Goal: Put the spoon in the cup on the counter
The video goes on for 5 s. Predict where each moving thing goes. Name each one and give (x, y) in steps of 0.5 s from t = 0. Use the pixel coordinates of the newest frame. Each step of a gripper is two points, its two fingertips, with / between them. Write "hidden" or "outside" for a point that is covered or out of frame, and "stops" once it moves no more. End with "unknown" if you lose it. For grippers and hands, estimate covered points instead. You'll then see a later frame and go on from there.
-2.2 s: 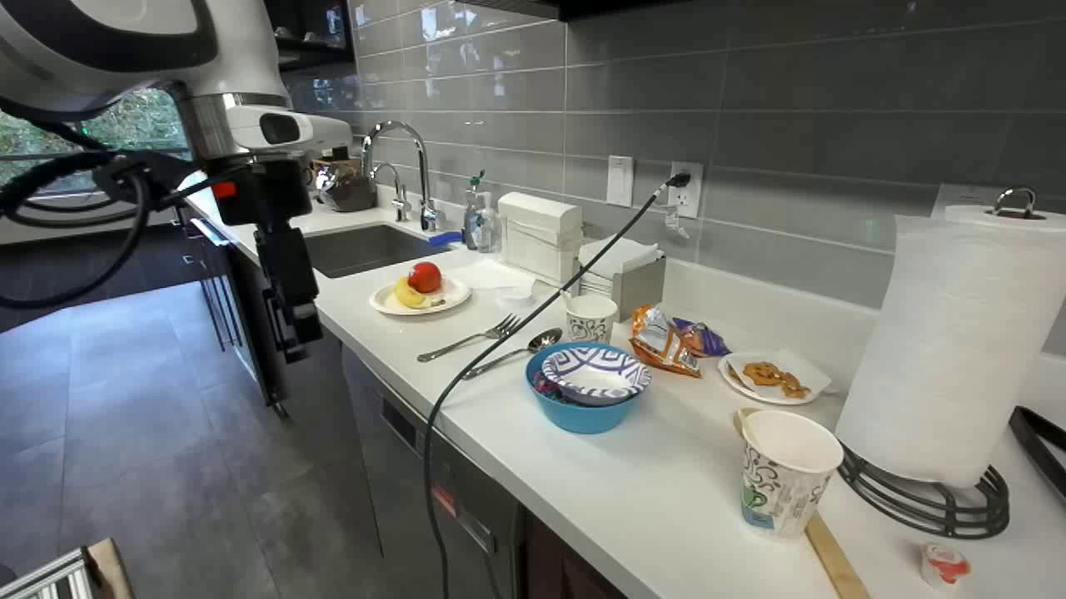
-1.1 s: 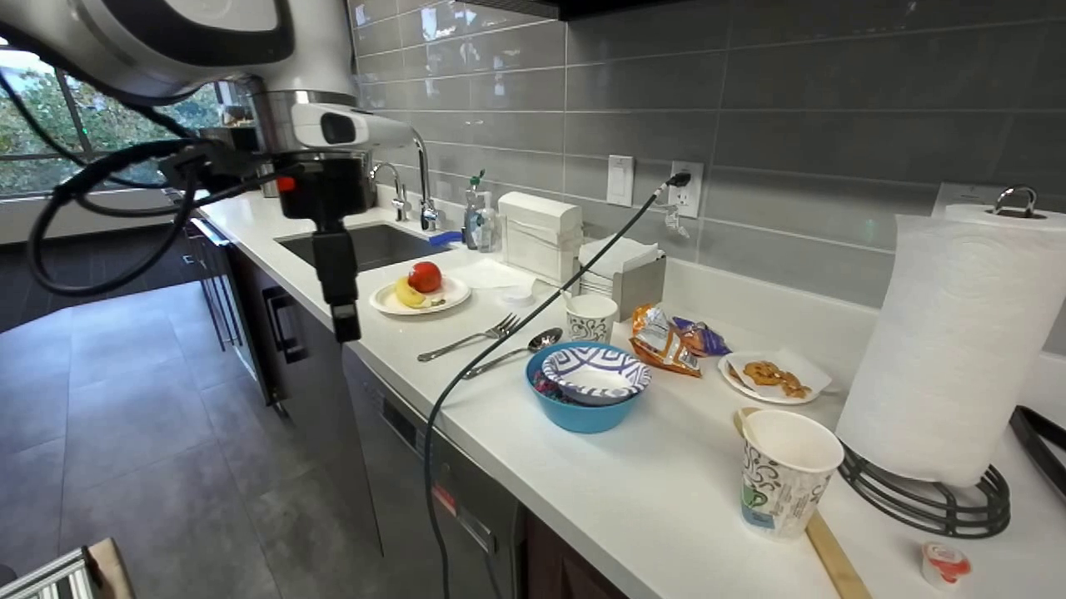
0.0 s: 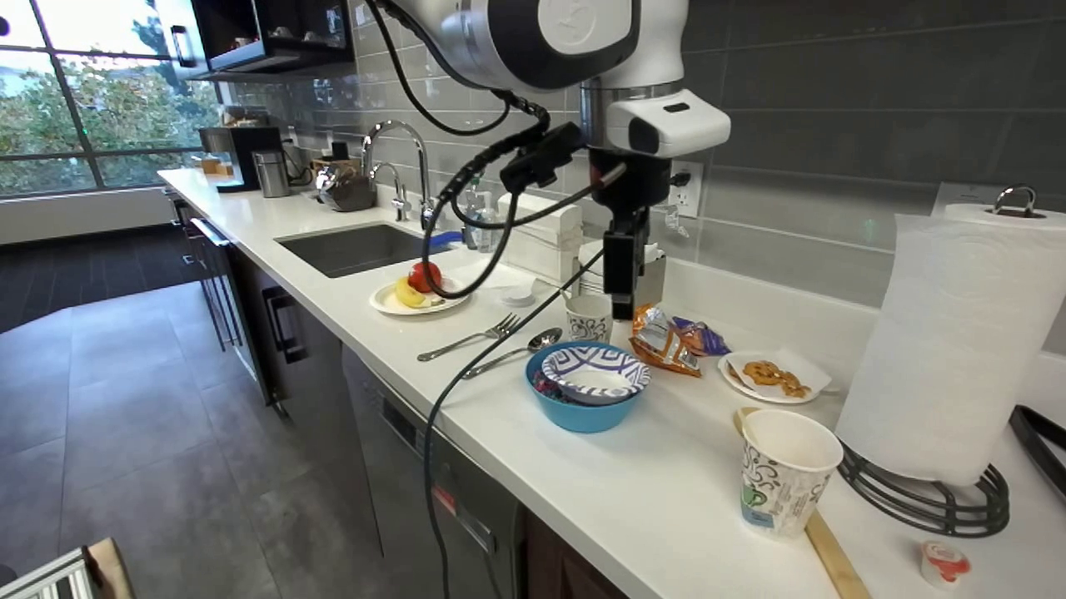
gripper: (628, 319)/(636, 278) (652, 321)/(660, 278) (738, 347)/(748, 297) (703, 418)/(715, 370) (699, 418)/(710, 371) (719, 424)/(723, 374) (738, 444)/(738, 391) (747, 431)/(746, 406) (755, 419)/(754, 411) (770, 417)/(770, 409) (768, 414)/(768, 407)

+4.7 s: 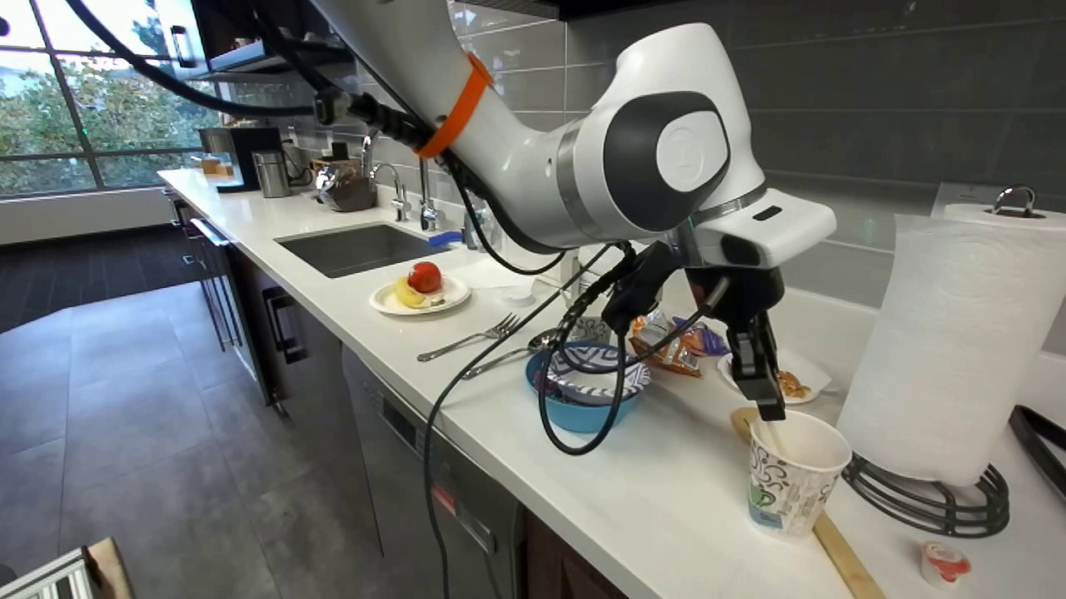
cream plastic spoon: (783, 451) (768, 441) (759, 416) (771, 406) (789, 393) (796, 365) (761, 324) (712, 331) (683, 349) (684, 386) (685, 419)
gripper: (774, 417)/(774, 410) (758, 405)/(759, 398) (756, 380)/(759, 373) (772, 364)/(777, 357) (788, 347)/(795, 340) (795, 319)/(803, 312) (748, 283)/(753, 274) (669, 294)/(669, 286) (690, 287)/(686, 280) (684, 346)/(680, 339) (669, 392)/(664, 385)

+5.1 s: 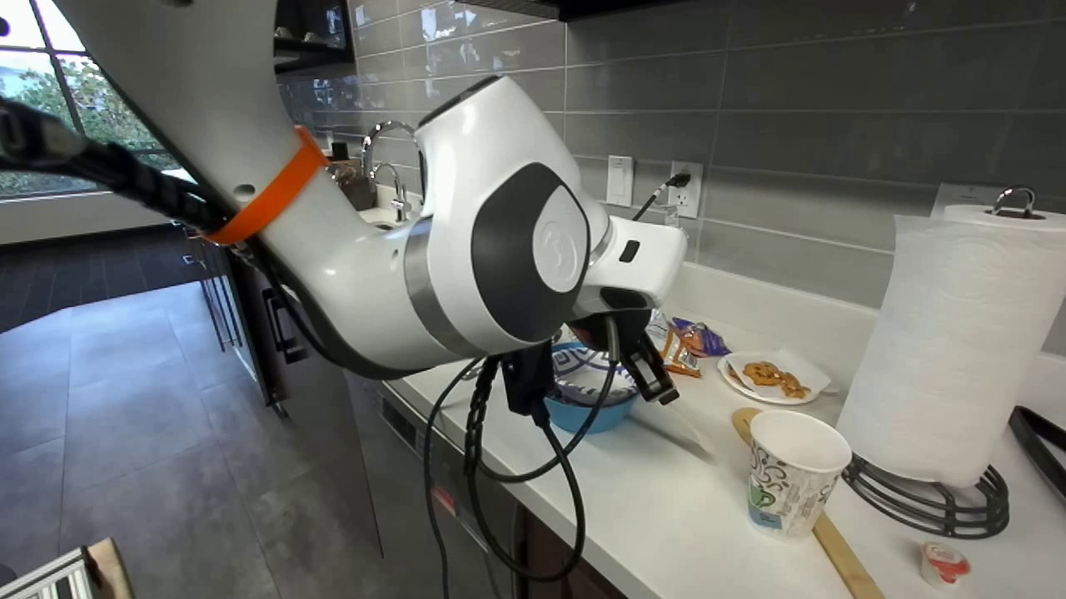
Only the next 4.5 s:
cream plastic spoon: (685, 423) (696, 414) (707, 410) (706, 415) (708, 418) (706, 427) stops
gripper: (667, 397)/(663, 390) (678, 380)/(673, 373) (690, 380)/(685, 373) (680, 398)/(676, 391) (676, 417)/(672, 410) (686, 436)/(671, 413) (684, 391)/(656, 345) (683, 331)/(658, 284) (621, 419)/(616, 369) (540, 368)/(531, 340)

